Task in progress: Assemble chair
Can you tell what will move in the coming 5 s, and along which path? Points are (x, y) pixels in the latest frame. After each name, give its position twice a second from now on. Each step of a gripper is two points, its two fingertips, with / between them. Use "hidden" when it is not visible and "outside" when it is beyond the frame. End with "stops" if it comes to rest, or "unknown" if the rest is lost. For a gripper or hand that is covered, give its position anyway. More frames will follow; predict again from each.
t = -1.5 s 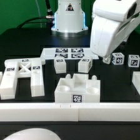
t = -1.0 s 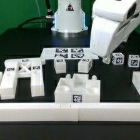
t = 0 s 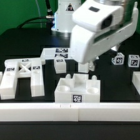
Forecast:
white chair seat: (78, 90) (78, 90) (78, 90) (78, 90) (78, 90) (78, 90) (78, 90) (78, 90) (81, 91) (95, 93) (110, 94)
gripper: (98, 68)/(112, 57) (86, 66)/(109, 61) (82, 71)/(108, 71) (87, 71)/(113, 75) (85, 84)/(113, 85) (84, 87)/(111, 87) (87, 88)/(108, 89) (97, 89)/(98, 89) (97, 89)/(98, 89) (114, 92)/(116, 92) (130, 93)/(132, 93)

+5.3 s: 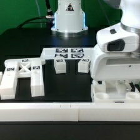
gripper: (133, 93)/(135, 92) (124, 90)/(133, 90) (112, 64)/outside (110, 62)/(139, 61) (75, 46)/(100, 48) (72, 47)/(96, 49) (85, 53)/(109, 56) (79, 53)/(103, 56) (69, 52)/(91, 55) (67, 53)/(89, 57) (67, 53)/(88, 56)

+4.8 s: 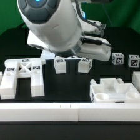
white chair leg: (85, 64) (85, 64) (85, 64) (85, 64) (85, 64) (85, 64) (87, 61) (91, 57) (94, 58) (98, 56) (105, 55)
gripper: (66, 53)/(87, 56) (68, 56)/(89, 59) (71, 61)/(94, 62) (75, 63)/(97, 64) (77, 66)/(96, 67) (81, 67)/(90, 67) (83, 59)/(93, 60) (85, 57)/(96, 57) (89, 50)/(100, 50) (92, 50)/(104, 50) (98, 42)/(112, 41)

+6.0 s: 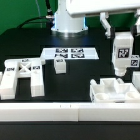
white chair seat: (116, 94) (116, 94) (116, 94) (116, 94) (116, 94) (116, 93) (116, 93) (119, 94) stops
white chair leg: (122, 54) (129, 59) (128, 62) (135, 70) (135, 71) (137, 75) (138, 79) (139, 80) stops
gripper: (115, 36)/(131, 35) (122, 41)/(137, 40) (122, 46)/(137, 45) (130, 53)/outside (130, 54)/outside (132, 58)/outside (133, 63)/outside (137, 65)/outside (136, 65)/outside (129, 66)/outside (126, 64)/outside

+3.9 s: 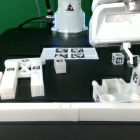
white chair seat: (119, 94) (119, 94) (118, 94) (118, 95) (118, 95) (118, 95) (118, 95) (118, 95) (120, 94) (122, 94) (122, 94)
gripper: (137, 65)/outside (132, 66)/outside (126, 65)/outside (127, 53)/outside (122, 60)/outside (119, 62)/outside (122, 67)/outside (127, 73)/outside (134, 72)/outside (135, 72)/outside (137, 71)/outside

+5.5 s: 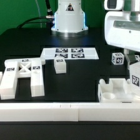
gripper: (138, 71)/outside (128, 70)/outside (125, 73)/outside (126, 75)/outside (129, 75)/outside (134, 74)/outside (134, 75)/outside (136, 74)/outside (138, 74)/outside (139, 73)/outside (134, 72)/outside

